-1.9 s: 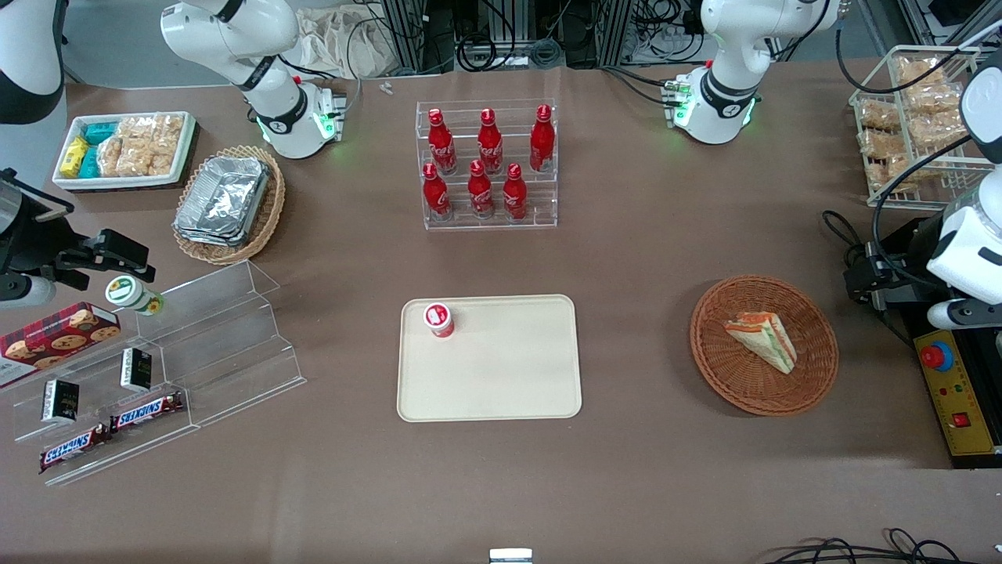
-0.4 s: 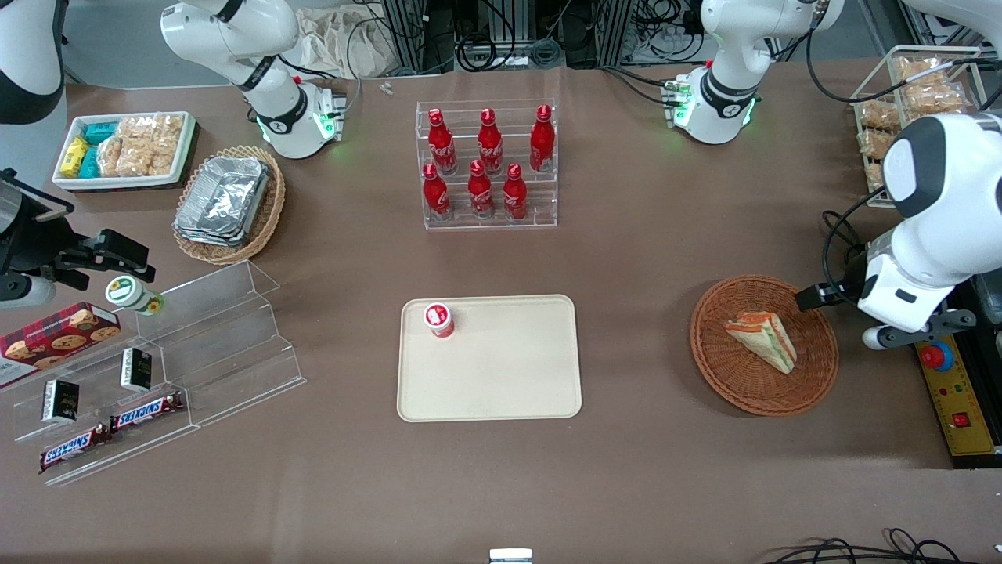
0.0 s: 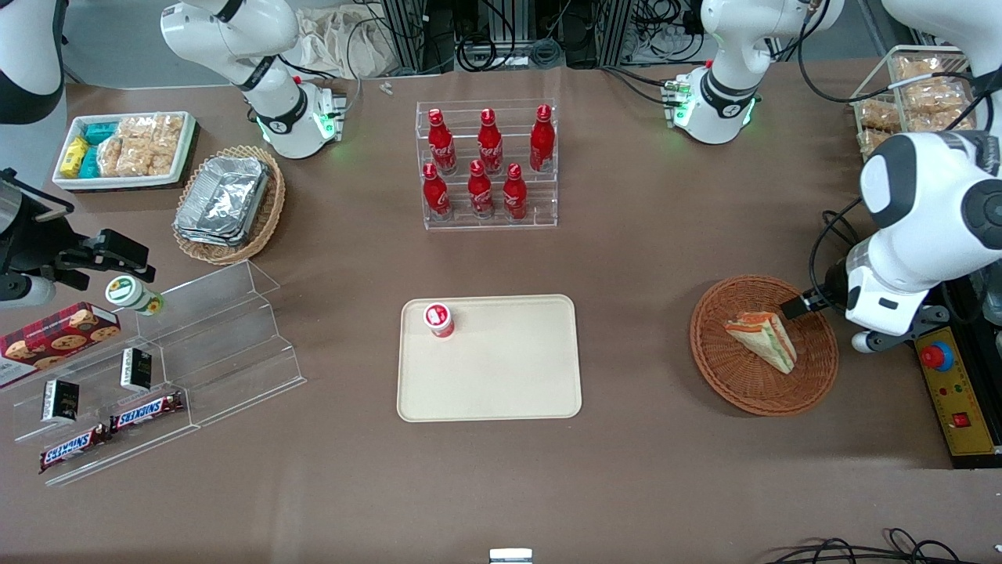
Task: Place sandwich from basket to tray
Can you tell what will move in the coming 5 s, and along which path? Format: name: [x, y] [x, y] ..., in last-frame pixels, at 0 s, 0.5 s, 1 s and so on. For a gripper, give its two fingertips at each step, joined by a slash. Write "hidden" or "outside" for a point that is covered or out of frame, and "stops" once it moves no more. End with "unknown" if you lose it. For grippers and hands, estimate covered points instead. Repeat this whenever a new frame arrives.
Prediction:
wrapped triangular sandwich: [764, 340] [764, 340] [764, 340] [764, 340] [764, 337] [769, 331] [777, 325] [786, 304] [759, 297] [738, 293] [732, 303]
gripper: [788, 315]/[831, 296] [772, 333]/[808, 308] [766, 346]/[798, 320] [761, 350]/[790, 322] [758, 350]/[783, 324] [761, 345]/[772, 332] [774, 337]/[785, 323] [794, 312]/[807, 298] [757, 304]/[769, 295] [737, 296]/[745, 293] [728, 308]/[742, 304]

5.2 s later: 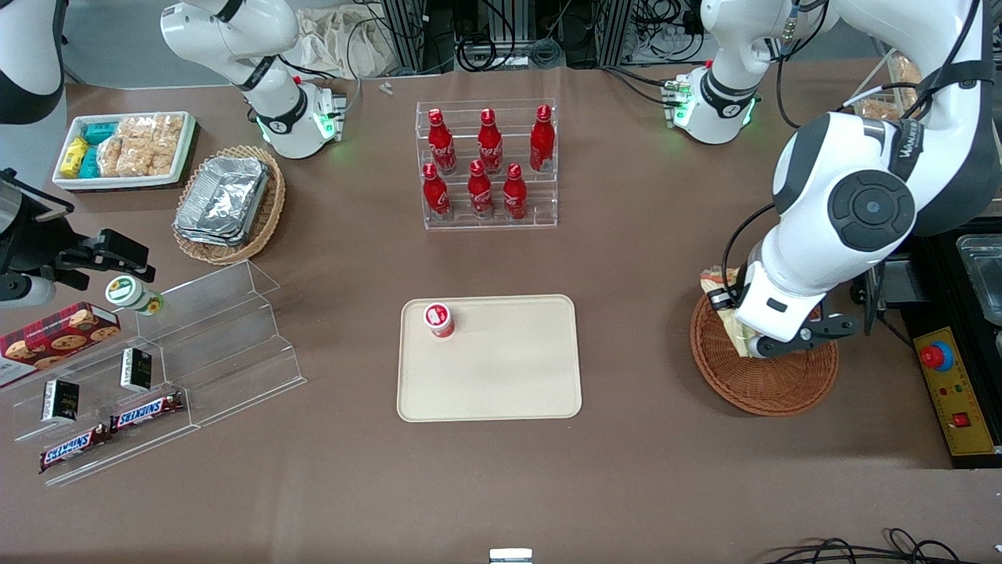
wrapped triangular sandwich: [731, 307] [682, 312] [633, 316] [591, 324] [565, 328] hidden [548, 342] stops
gripper: [731, 308]/[740, 305] [707, 302]/[715, 299] [629, 306]/[637, 304] [579, 315]/[587, 314] [560, 330]/[567, 329] [552, 337]/[559, 336] [539, 341]/[565, 338] [556, 321]/[599, 315] [608, 303]/[654, 292] [686, 299]/[737, 284] [792, 277]/[851, 272]

